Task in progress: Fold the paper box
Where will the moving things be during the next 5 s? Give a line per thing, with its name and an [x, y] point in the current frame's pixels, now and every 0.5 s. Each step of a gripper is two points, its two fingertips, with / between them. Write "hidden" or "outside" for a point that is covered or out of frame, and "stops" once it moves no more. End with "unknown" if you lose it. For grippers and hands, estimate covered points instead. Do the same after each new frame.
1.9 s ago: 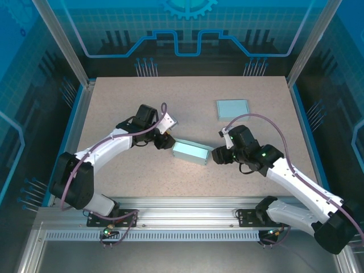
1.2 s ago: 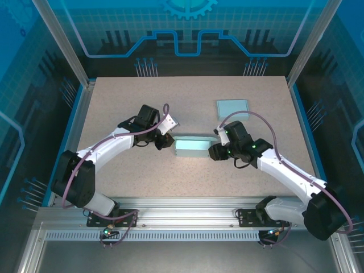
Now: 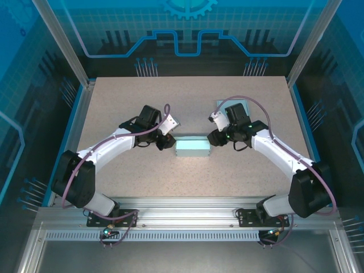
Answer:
robot's right gripper: [209, 138]/[214, 135] [211, 139]/[215, 136] [211, 139]/[213, 138] [210, 139]/[211, 139] [210, 139]/[211, 139] [209, 138]/[210, 138] [206, 137]/[208, 136] [204, 139]/[206, 138] [204, 137]/[208, 137] [207, 136]/[213, 135] [209, 137]/[214, 136]

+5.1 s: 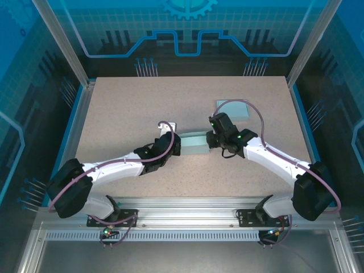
robot's left gripper: [174, 138]/[174, 138] [174, 138]/[174, 138] [174, 138]/[174, 138] [174, 137]/[174, 137] [174, 137]/[174, 137] [174, 137]/[174, 137] [175, 137]/[175, 137] [165, 140]/[180, 141] [161, 137]/[177, 135] [171, 137]/[177, 135] [173, 136]/[177, 135]
robot's right gripper: [210, 137]/[213, 136] [208, 137]/[208, 137] [209, 140]/[209, 140] [208, 139]/[208, 139] [207, 139]/[208, 139] [208, 139]/[209, 139] [209, 139]/[209, 139] [208, 139]/[209, 139] [208, 139]/[209, 139] [207, 140]/[209, 140] [206, 144]/[213, 142]

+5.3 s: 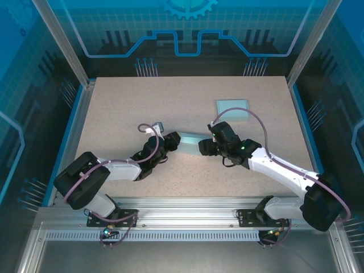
light blue paper box: [193, 144] [193, 144] [193, 144] [193, 143] [192, 143] [193, 144] [193, 144] [193, 144] [194, 144] [191, 134] [194, 124]
robot's left gripper: [174, 136]/[178, 134] [175, 136]/[178, 135] [175, 136]/[179, 135] [173, 140]/[178, 138] [174, 140]/[177, 139] [173, 141]/[178, 139] [170, 130]/[184, 136] [186, 135]/[194, 153] [189, 135]/[193, 145] [186, 130]/[189, 138] [189, 118]/[191, 125]
robot's right gripper: [203, 144]/[216, 142] [204, 135]/[217, 136] [205, 137]/[215, 138] [205, 138]/[211, 138] [207, 136]/[210, 137] [208, 136]/[211, 137] [209, 137]/[212, 137] [208, 137]/[212, 137] [210, 138]/[214, 139] [217, 143]/[227, 143] [230, 143]/[250, 145]

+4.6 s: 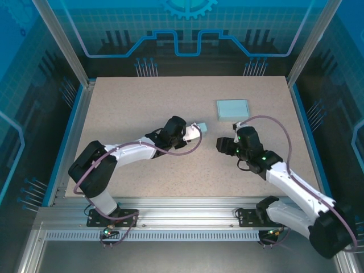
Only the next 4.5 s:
light blue paper box: [191, 131] [195, 122] [191, 117] stops
robot's left gripper: [185, 128]/[188, 135] [190, 117]/[192, 124] [186, 115]/[188, 131] [171, 107]/[183, 122] [118, 118]/[140, 119] [116, 127]/[136, 127] [120, 127]/[139, 128] [116, 126]/[134, 125] stops
robot's right gripper: [219, 141]/[232, 142] [231, 144]/[251, 146] [231, 146]/[252, 148] [233, 141]/[254, 142] [234, 135]/[255, 132] [240, 129]/[261, 128] [239, 127]/[260, 126] [232, 130]/[251, 126] [234, 129]/[253, 125] [235, 129]/[253, 125]

